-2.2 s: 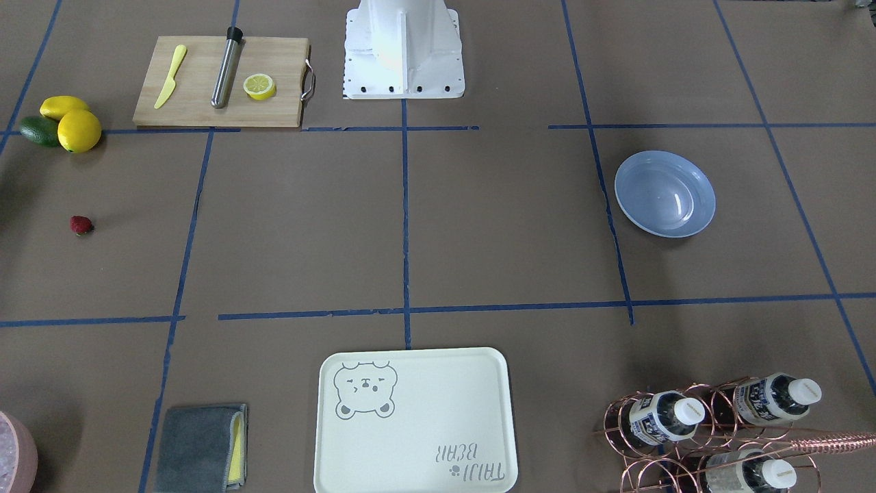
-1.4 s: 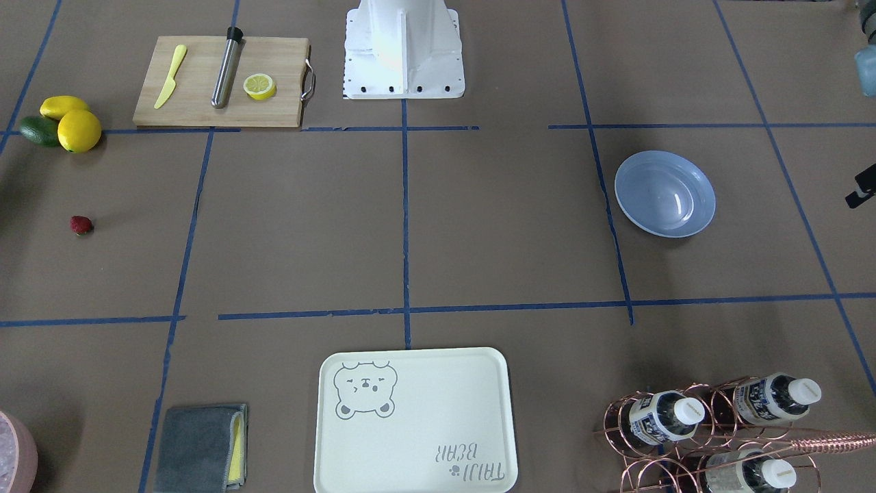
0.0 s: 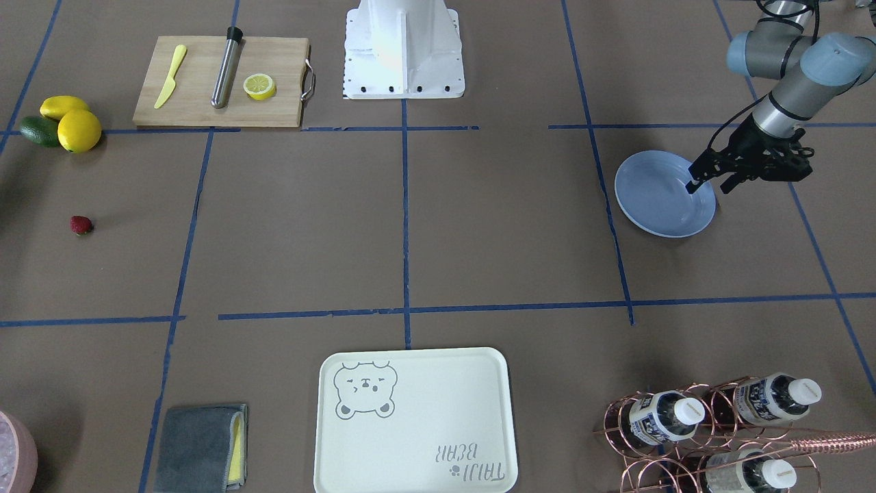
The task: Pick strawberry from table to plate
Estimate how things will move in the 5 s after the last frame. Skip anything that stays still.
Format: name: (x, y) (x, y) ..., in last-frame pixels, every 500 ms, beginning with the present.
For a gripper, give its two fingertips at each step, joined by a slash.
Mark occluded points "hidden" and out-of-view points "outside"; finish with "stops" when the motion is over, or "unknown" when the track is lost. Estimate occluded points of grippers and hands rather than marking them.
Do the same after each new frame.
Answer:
blue plate: (665, 193) (661, 188) (657, 183) (643, 189) (560, 213) (472, 222) (410, 210) (401, 212) stops
robot's left gripper: (722, 191)/(690, 190) (712, 193)/(694, 193) (702, 187)/(699, 187) (698, 171)/(696, 171) (626, 209)/(624, 209) (496, 206)/(494, 207) (450, 192)/(448, 192) (459, 194)/(445, 197) (510, 194)/(468, 200) (575, 198)/(525, 202) (648, 198)/(591, 197)
robot's right gripper: outside outside outside outside outside outside outside outside outside (31, 227)/outside (71, 223)/(18, 228)

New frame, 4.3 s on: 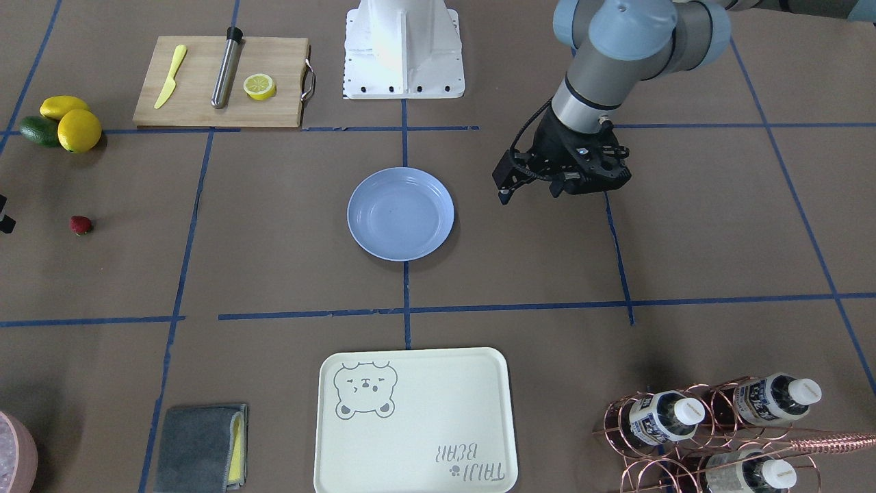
red strawberry: (82, 225) (82, 225) (82, 225) (82, 225) (82, 225) (82, 225) (92, 226) (107, 227) (122, 229) hidden hidden
robot's left gripper: (551, 193)/(504, 198) (625, 198)/(570, 198) (684, 205)/(624, 203) (692, 208)/(631, 206) (697, 208)/(637, 207) (698, 209)/(638, 208) (699, 209)/(638, 208) (702, 208)/(641, 208) (739, 213)/(675, 212) (838, 218)/(765, 213) outside/(818, 208)
robot's right gripper: (9, 228)/outside (60, 224)/(8, 229) (91, 226)/(41, 230) (94, 227)/(48, 231) (101, 228)/(63, 232) (99, 227)/(67, 230) (97, 226)/(67, 229) (90, 226)/(73, 228) (124, 226)/(106, 228) (256, 224)/(237, 225) (357, 216)/(339, 216)

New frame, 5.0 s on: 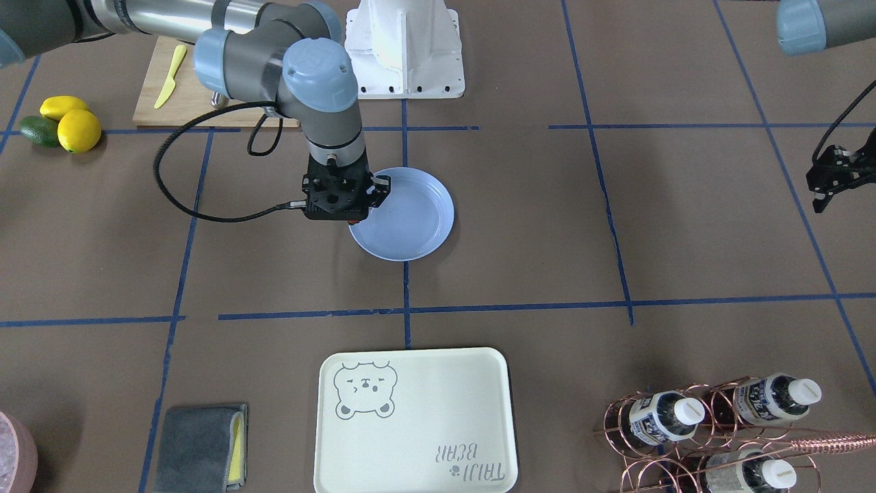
robot's left gripper: outside/(819, 209) outside/(834, 216) outside/(838, 218) outside/(842, 219) outside/(843, 219) outside/(848, 219) outside/(865, 213) outside outside stops
robot's right gripper: (361, 216)/(343, 216) (397, 213)/(380, 213) (404, 217)/(387, 216) (411, 220)/(395, 220) (425, 212)/(384, 212) (395, 189)/(341, 187) (228, 188)/(162, 193) (6, 192)/outside outside outside outside

